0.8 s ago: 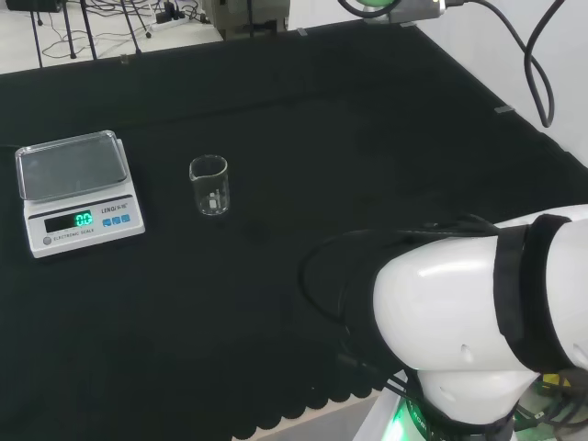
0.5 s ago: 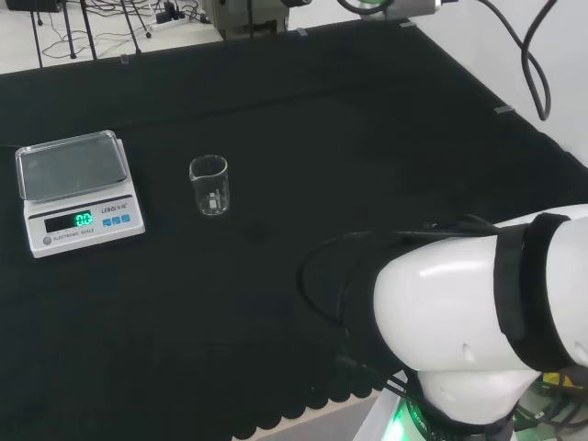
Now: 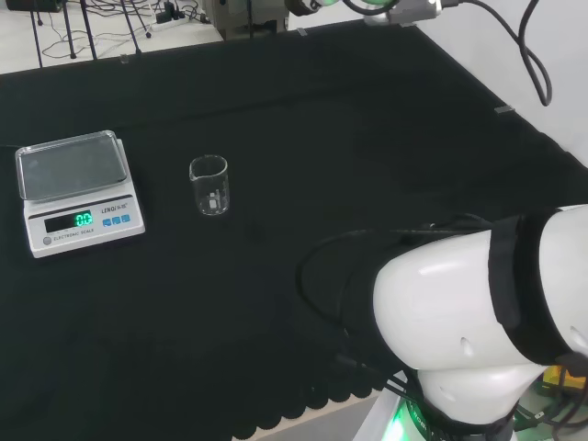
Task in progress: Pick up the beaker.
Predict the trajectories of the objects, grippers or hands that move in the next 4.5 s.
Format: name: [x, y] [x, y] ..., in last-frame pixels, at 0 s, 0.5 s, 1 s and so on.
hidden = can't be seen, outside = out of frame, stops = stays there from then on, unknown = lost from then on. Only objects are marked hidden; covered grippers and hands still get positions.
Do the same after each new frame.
robot's hand: outside outside [263, 56] [240, 97] [215, 114] [204, 139] [202, 151] [203, 165] [202, 172] [210, 180]

